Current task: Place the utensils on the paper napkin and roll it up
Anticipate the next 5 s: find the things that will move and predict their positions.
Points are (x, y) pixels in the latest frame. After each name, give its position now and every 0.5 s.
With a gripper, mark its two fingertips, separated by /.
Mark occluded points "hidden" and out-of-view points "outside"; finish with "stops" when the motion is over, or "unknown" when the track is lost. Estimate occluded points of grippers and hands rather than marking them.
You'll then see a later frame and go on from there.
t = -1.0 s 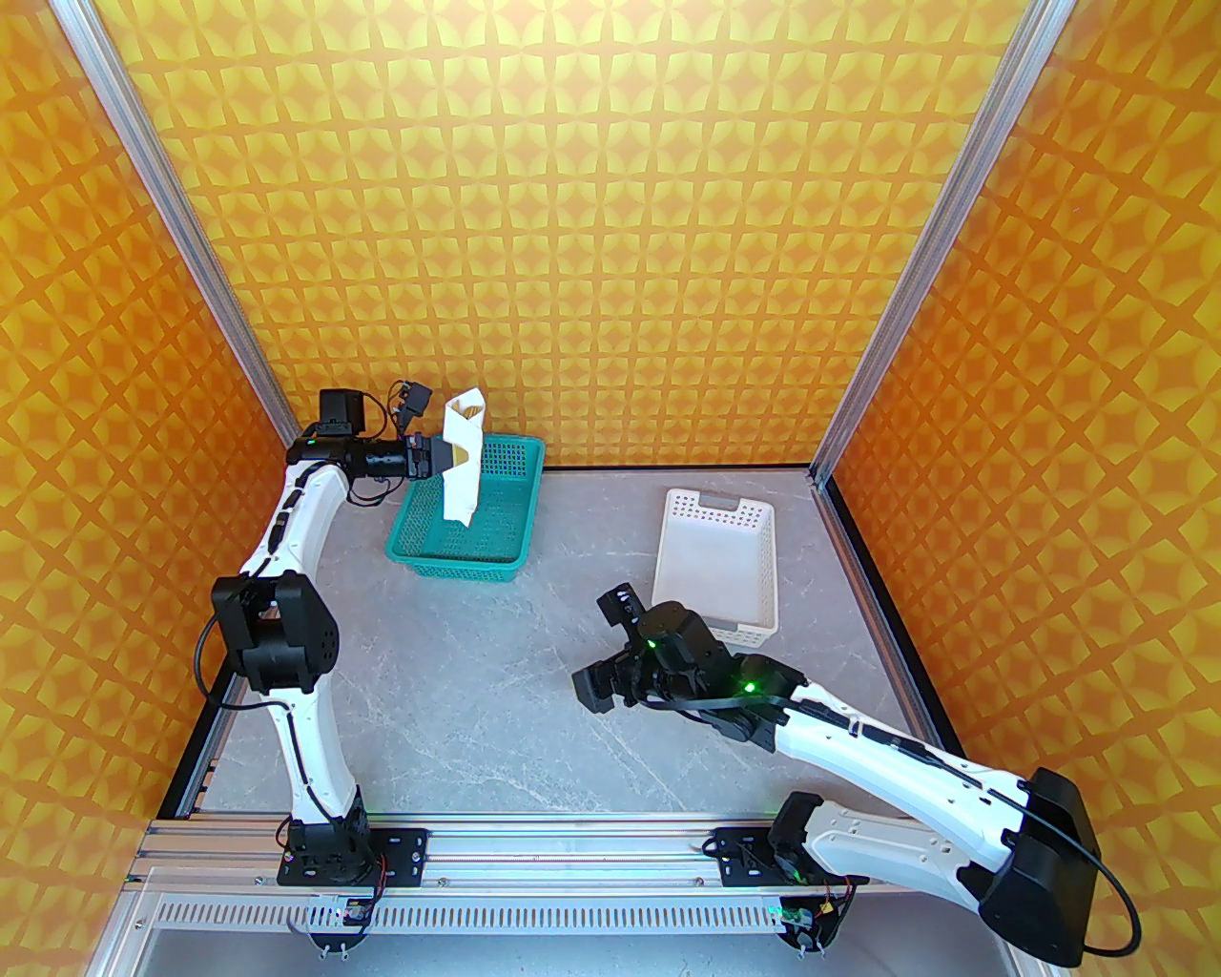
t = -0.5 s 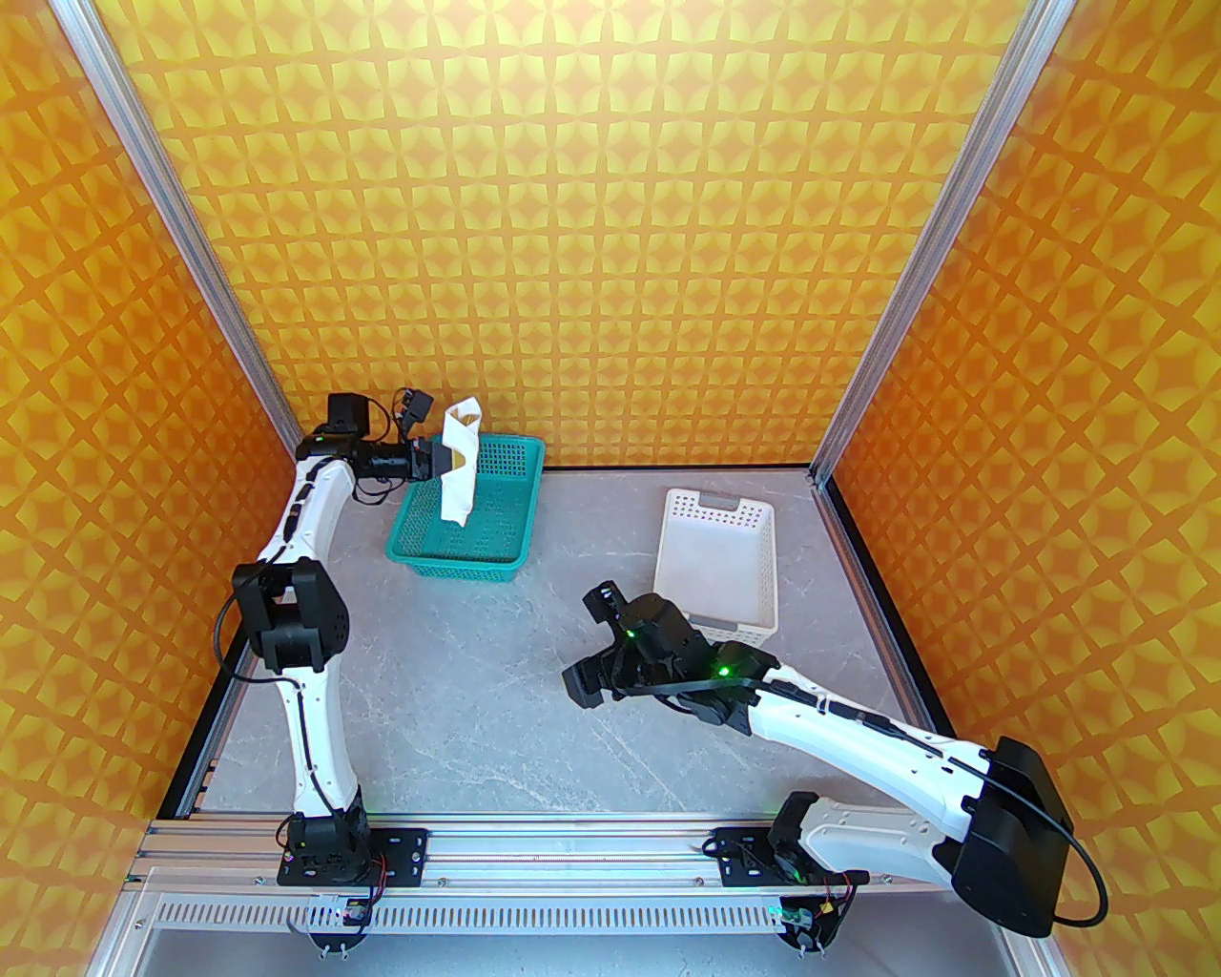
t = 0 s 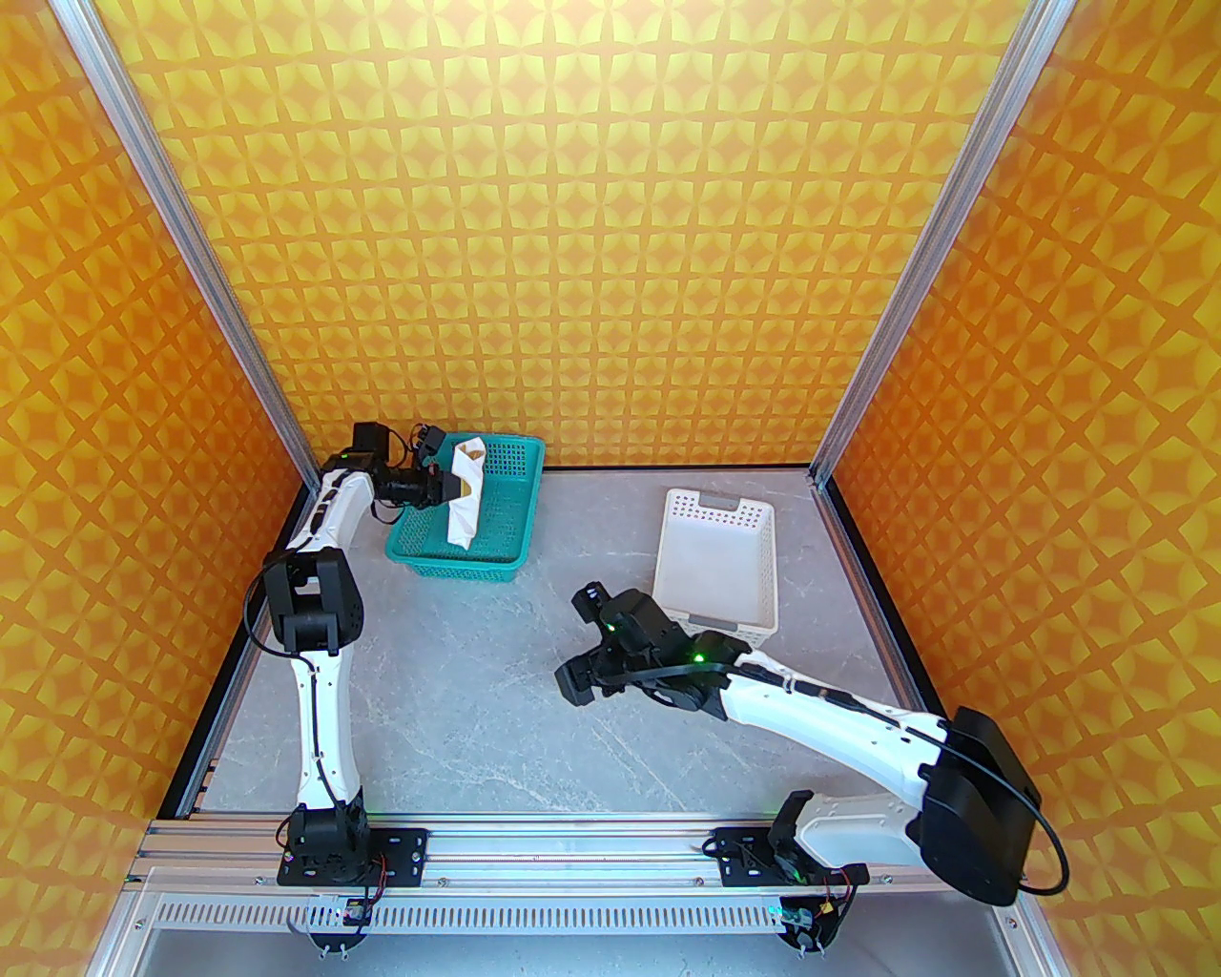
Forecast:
rolled white paper napkin with utensils: (465, 492) (484, 506) (502, 519) (504, 525) (507, 527) (502, 527) stops
left gripper: (471, 490)/(469, 485) (489, 504)/(487, 498) (507, 517)/(506, 511) (509, 525)/(507, 519) (515, 525)/(513, 517) (506, 532)/(513, 511) (483, 536)/(509, 510) (475, 519)/(501, 495) (467, 501)/(494, 481) (443, 469)/(472, 454) (422, 493)/(404, 488)
right gripper: (572, 693)/(630, 662) (570, 691)/(627, 660) (567, 689)/(624, 658) (567, 689)/(624, 658) (568, 691)/(626, 660) (568, 689)/(626, 658) (572, 685)/(632, 656) (591, 672)/(655, 650) (610, 658)/(678, 644) (626, 648)/(697, 637) (642, 649)/(715, 642)

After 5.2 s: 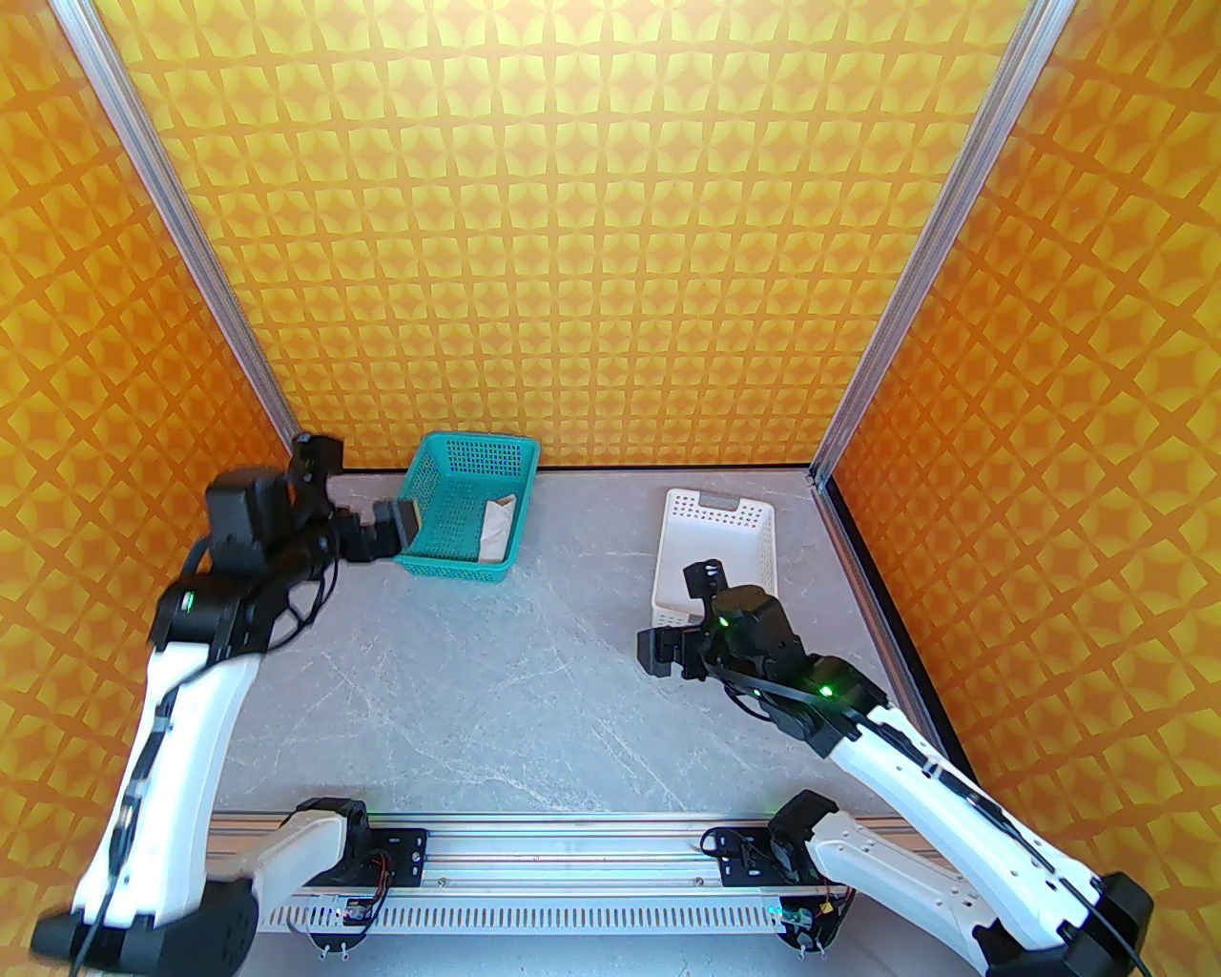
left gripper: (418, 513)/(368, 515) (407, 563)/(343, 574) (394, 594)/(322, 609) (379, 596)/(306, 612) (363, 598)/(291, 614) (361, 598)/(286, 614) (367, 595)/(288, 614) (377, 593)/(295, 612) (401, 593)/(321, 602) (412, 585)/(335, 587) (412, 582)/(336, 584)
right gripper: (649, 651)/(723, 645) (661, 655)/(737, 655) (678, 650)/(756, 654) (702, 629)/(780, 637) (727, 608)/(805, 621) (731, 595)/(810, 608) (722, 588)/(802, 598) (714, 582)/(795, 589) (710, 582)/(790, 587) stops

